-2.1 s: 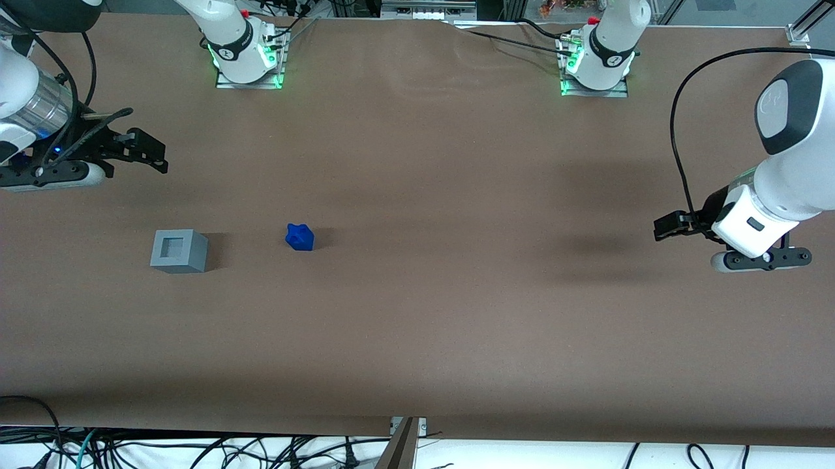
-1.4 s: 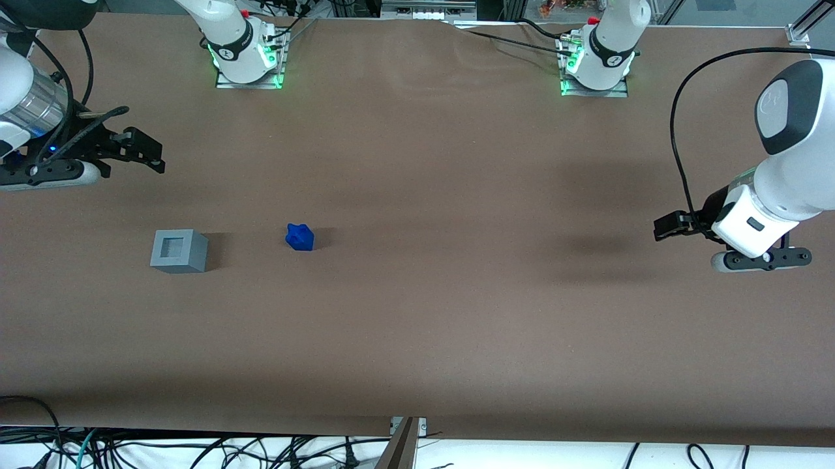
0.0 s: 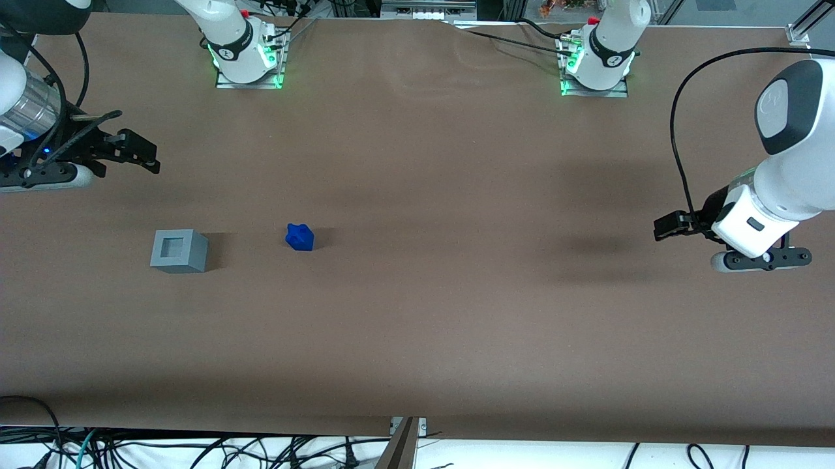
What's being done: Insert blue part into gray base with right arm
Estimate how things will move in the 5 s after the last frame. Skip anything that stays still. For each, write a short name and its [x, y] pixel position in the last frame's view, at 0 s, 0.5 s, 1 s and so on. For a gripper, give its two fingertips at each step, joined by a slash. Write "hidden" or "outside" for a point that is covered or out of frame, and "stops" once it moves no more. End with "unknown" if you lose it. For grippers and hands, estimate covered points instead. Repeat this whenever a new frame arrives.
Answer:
gripper: [107, 173]/[156, 169] [110, 175]/[158, 172] [112, 177]/[160, 173] [121, 178]/[169, 173] [147, 197]/[192, 192] [180, 216]/[223, 214] [215, 227]/[254, 227] [244, 236]/[282, 235] [274, 238]/[310, 238] [277, 240]/[312, 241] [280, 236]/[314, 237]

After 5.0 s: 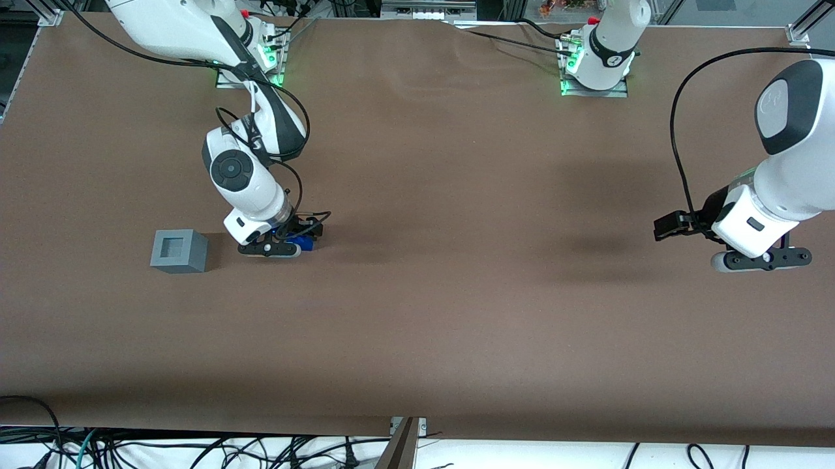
blue part: [300, 237] [300, 237] [297, 238] [267, 235] [191, 233] [159, 234] [162, 242] stops
gripper: [280, 236]/[314, 237] [288, 237]/[310, 238] [290, 239]/[308, 239] [257, 231]/[277, 231] [172, 230]/[194, 229] [144, 231]/[166, 230] [147, 240]/[168, 240] [146, 244]/[166, 244] stops

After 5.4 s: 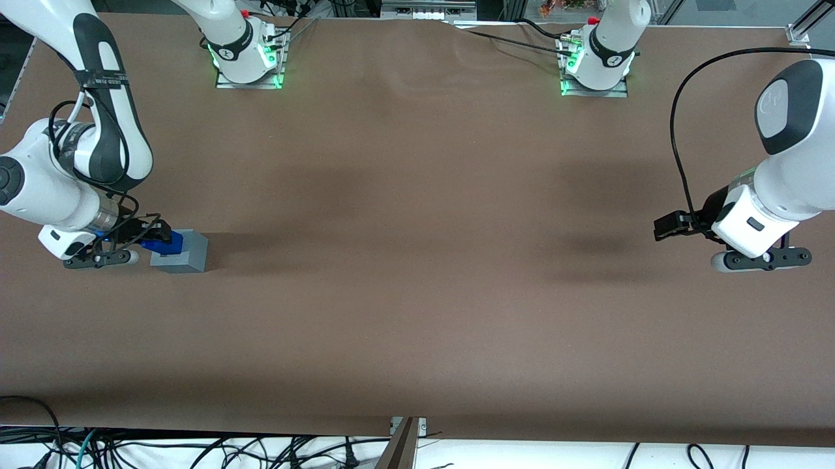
gripper: [149, 243]/[169, 240] [149, 242]/[169, 240] [149, 242]/[169, 240] [149, 243]/[169, 241] [153, 250]/[173, 248] [152, 251]/[183, 247] [147, 256]/[184, 253] [137, 228]/[177, 224] [114, 194]/[160, 190] stops

